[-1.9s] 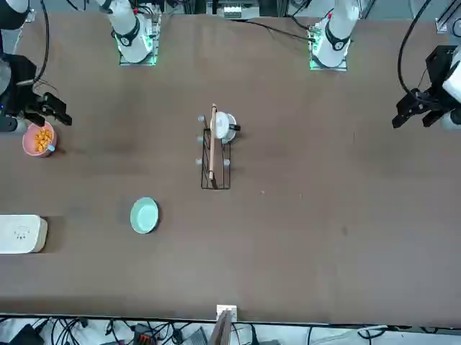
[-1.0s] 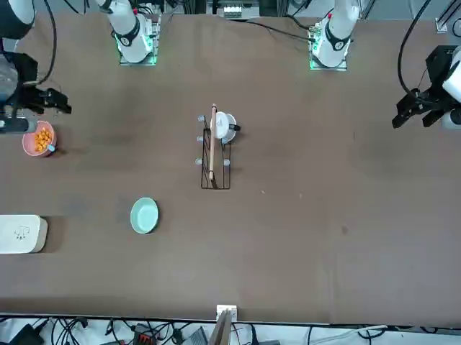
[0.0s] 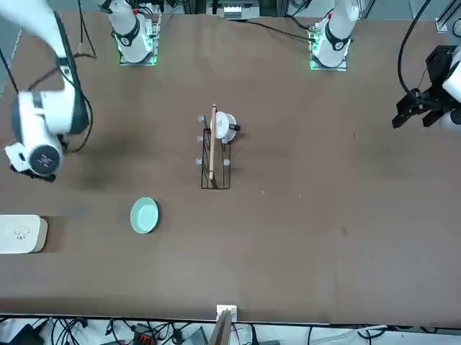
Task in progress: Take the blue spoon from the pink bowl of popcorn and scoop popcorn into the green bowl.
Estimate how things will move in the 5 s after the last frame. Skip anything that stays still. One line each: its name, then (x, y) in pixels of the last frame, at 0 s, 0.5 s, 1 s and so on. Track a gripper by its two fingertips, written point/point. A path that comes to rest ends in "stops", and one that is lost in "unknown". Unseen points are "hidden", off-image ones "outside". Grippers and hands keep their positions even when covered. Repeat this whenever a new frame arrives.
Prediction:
blue spoon: hidden hidden hidden hidden (46, 144) (46, 144) (45, 143) (47, 152) (55, 167) (84, 184) (115, 190)
orange popcorn piece: hidden hidden hidden hidden (41, 142) (40, 141) (39, 140) (39, 150) (47, 167) (75, 188) (106, 196)
orange popcorn piece: hidden hidden (43, 139) (43, 139) (43, 139) (42, 139) (41, 138) (41, 148) (49, 166) (77, 187) (108, 195)
left gripper: (63, 141)/(45, 138) (59, 143)/(45, 143) (55, 144)/(45, 148) (52, 146)/(46, 151) (52, 146)/(48, 150) (52, 146)/(50, 149) (53, 145)/(50, 148) (55, 152)/(53, 156) (62, 164)/(61, 168) (90, 178)/(91, 182) (122, 182)/(125, 185)

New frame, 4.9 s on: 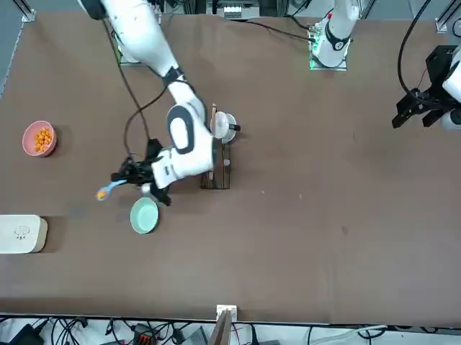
blue spoon: (109, 188) (133, 195) (144, 203) (145, 208) hidden hidden (48, 147) hidden hidden hidden hidden
orange popcorn piece: (100, 195) (125, 202) (138, 212) (139, 222) (141, 226) stops
orange popcorn piece: (102, 193) (127, 200) (140, 210) (145, 222) (148, 227) stops
left gripper: (117, 180)/(120, 184) (138, 186)/(140, 189) (147, 193)/(150, 195) (144, 198)/(147, 200) (122, 188)/(124, 190) (83, 171)/(83, 175) (54, 148)/(52, 151) (53, 146)/(49, 150) (53, 144)/(46, 150) (52, 142)/(43, 149) (71, 150)/(56, 155)

